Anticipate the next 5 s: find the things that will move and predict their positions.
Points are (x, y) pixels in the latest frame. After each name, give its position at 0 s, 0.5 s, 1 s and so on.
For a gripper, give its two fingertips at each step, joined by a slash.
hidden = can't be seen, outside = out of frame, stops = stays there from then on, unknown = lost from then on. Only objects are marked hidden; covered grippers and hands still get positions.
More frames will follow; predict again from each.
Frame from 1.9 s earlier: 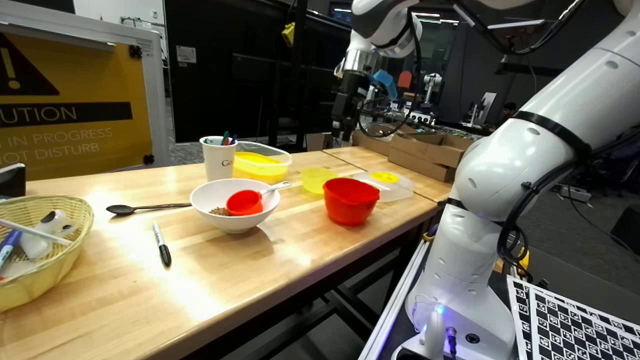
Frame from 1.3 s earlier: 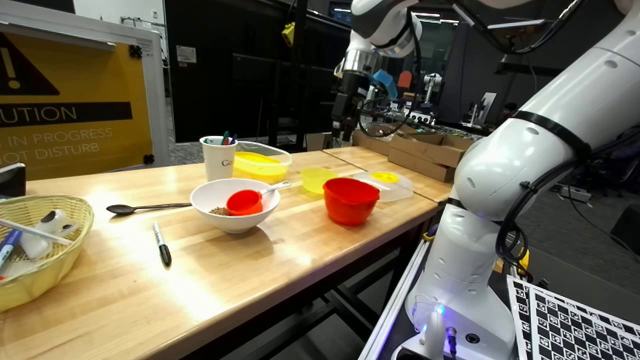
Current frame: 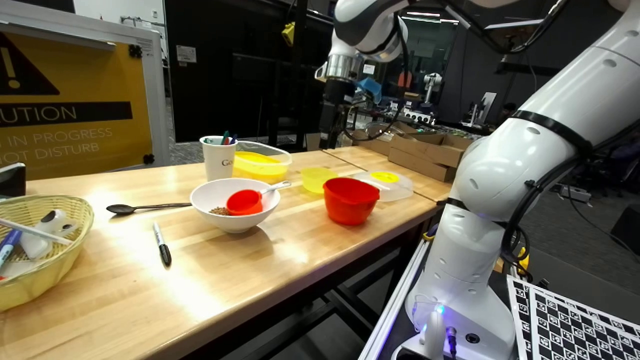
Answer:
gripper: (330, 149)/(323, 150) (319, 152)/(314, 155) (314, 153)/(310, 157) (308, 156)/(309, 161) (301, 159)/(304, 166) (291, 156)/(293, 164) (288, 158)/(288, 165) (289, 167)/(289, 175) (291, 174)/(292, 182) (294, 180)/(296, 188) (293, 180)/(295, 189)

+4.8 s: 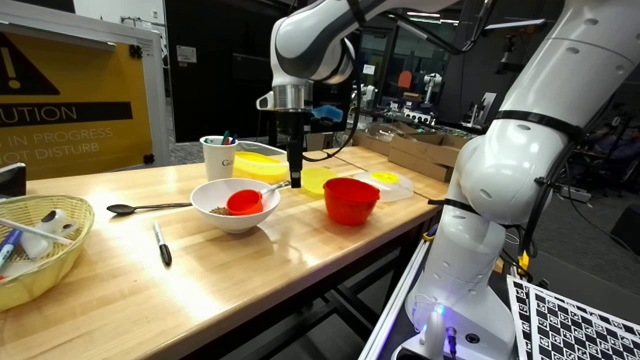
red measuring cup with metal handle: (249, 201) (249, 201) (249, 201) (249, 201) (249, 201) (249, 201) (249, 201) (249, 196) (248, 188) (247, 185) (245, 179)
gripper: (294, 180)/(296, 188) (290, 182)/(294, 191) (289, 182)/(293, 191) (290, 182)/(293, 192) (288, 185)/(292, 194) (285, 184)/(288, 193) (284, 184)/(288, 194) (284, 191)/(286, 197) (284, 194)/(284, 195) (283, 193)/(283, 193) (280, 187)/(280, 188)

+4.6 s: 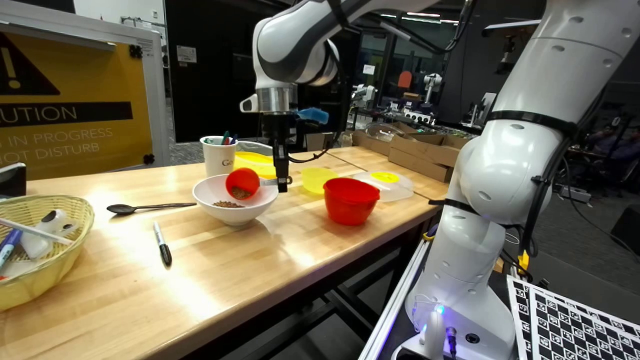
red measuring cup with metal handle: (247, 184) (245, 177) (249, 177) (254, 177) (260, 178) (267, 184) (271, 188) (264, 187) (258, 185) (253, 181) (251, 173)
white bowl with brown pellets: (235, 199) (234, 197) (236, 195) (238, 193) (239, 192) (245, 192) (250, 193) stops
gripper: (282, 192)/(283, 192) (280, 187)/(280, 187) (283, 186)/(283, 186) (287, 185)/(287, 186) (293, 186)/(293, 187) (303, 191)/(303, 192) (307, 195)/(307, 196) (301, 196)/(301, 197) (298, 193)/(298, 194) (289, 188)/(289, 189) (286, 181)/(286, 181)

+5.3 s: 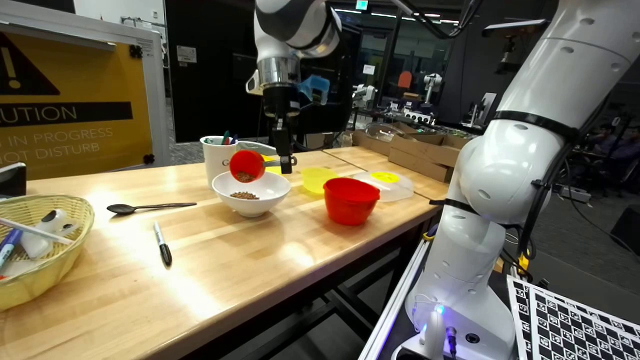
red measuring cup with metal handle: (251, 166) (255, 157) (261, 152) (264, 150) (267, 147) (275, 146) (271, 143) (267, 139) (263, 137) (266, 135) (269, 135)
gripper: (287, 174)/(287, 174) (295, 163)/(295, 163) (304, 153)/(304, 152) (302, 148)/(302, 147) (303, 144)/(302, 143) (307, 143)/(307, 142) (306, 144)/(306, 142) (296, 137)/(296, 136) (289, 134)/(288, 133) stops

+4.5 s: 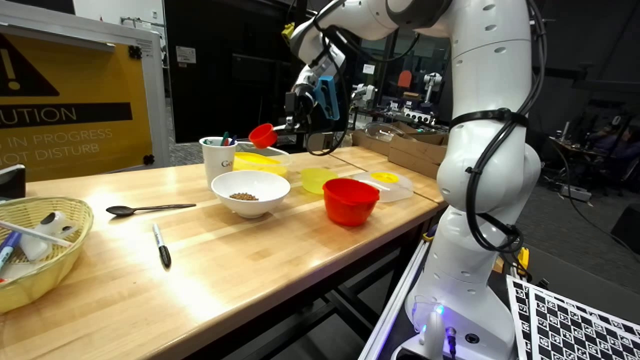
red measuring cup with metal handle: (266, 135) (269, 135) (273, 135) (277, 135) (285, 137) (294, 138) (304, 141) (313, 148) (321, 149) (329, 155) (335, 158)
gripper: (289, 132)/(288, 131) (289, 130)/(289, 128) (293, 133)/(292, 132) (294, 132)/(294, 131) (305, 133)/(304, 131) (313, 134)/(312, 132) (323, 137)/(322, 136) (332, 143)/(331, 142) (339, 144)/(338, 143) (348, 153)/(348, 151) (353, 158)/(352, 157)

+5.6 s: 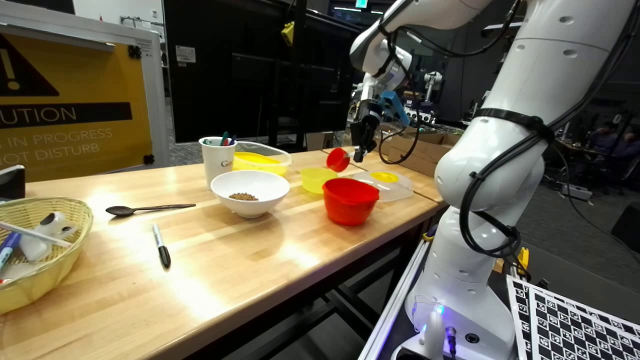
red measuring cup with metal handle: (340, 159) (342, 158) (340, 152) (341, 153) (342, 154) (341, 153) (340, 152) (339, 152) (339, 154) (337, 150) (336, 146)

